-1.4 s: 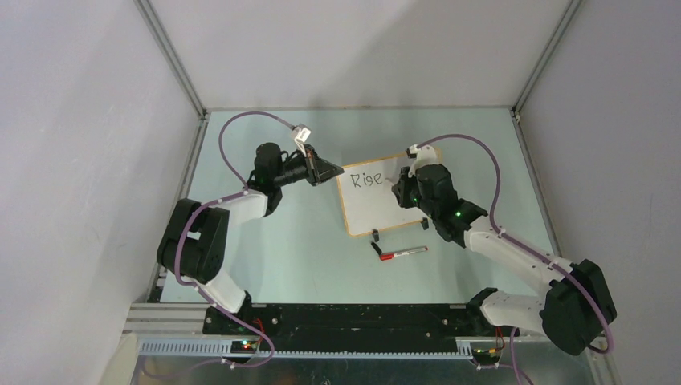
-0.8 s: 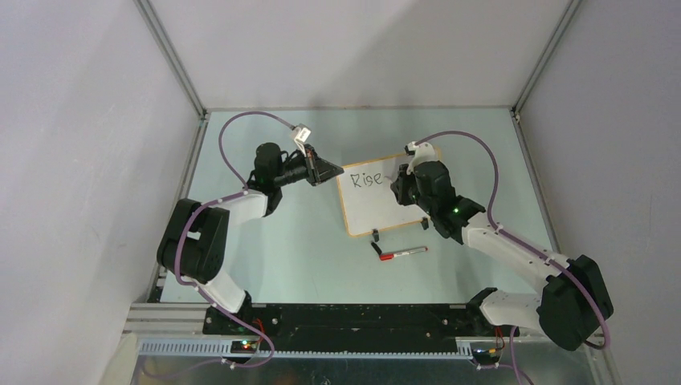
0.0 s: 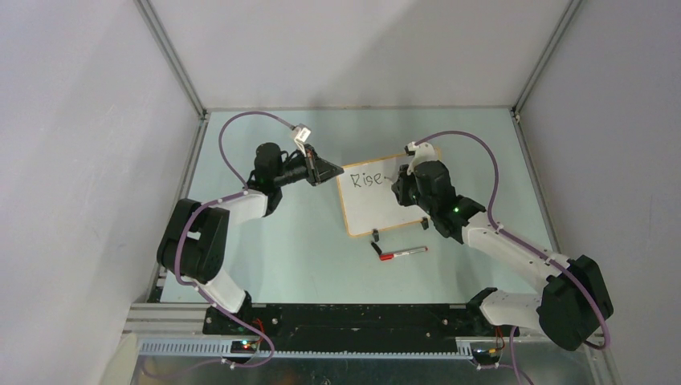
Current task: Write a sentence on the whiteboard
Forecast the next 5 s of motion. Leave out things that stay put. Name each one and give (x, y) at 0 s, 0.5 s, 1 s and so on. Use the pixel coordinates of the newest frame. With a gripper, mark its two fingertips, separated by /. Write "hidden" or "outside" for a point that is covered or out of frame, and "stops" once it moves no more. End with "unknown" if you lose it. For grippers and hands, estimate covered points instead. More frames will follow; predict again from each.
white marker with black ink: (397, 186) (396, 187) (403, 182) (416, 173) (418, 170) (409, 166) (403, 166) (404, 171) (404, 176) stops
robot's right gripper: (395, 186)/(397, 185) (394, 187)/(397, 187) (396, 181)/(398, 181) (412, 171)/(414, 171) (415, 167)/(418, 167) (401, 157)/(404, 157) (402, 170)/(404, 169) (405, 173)/(408, 173) stops

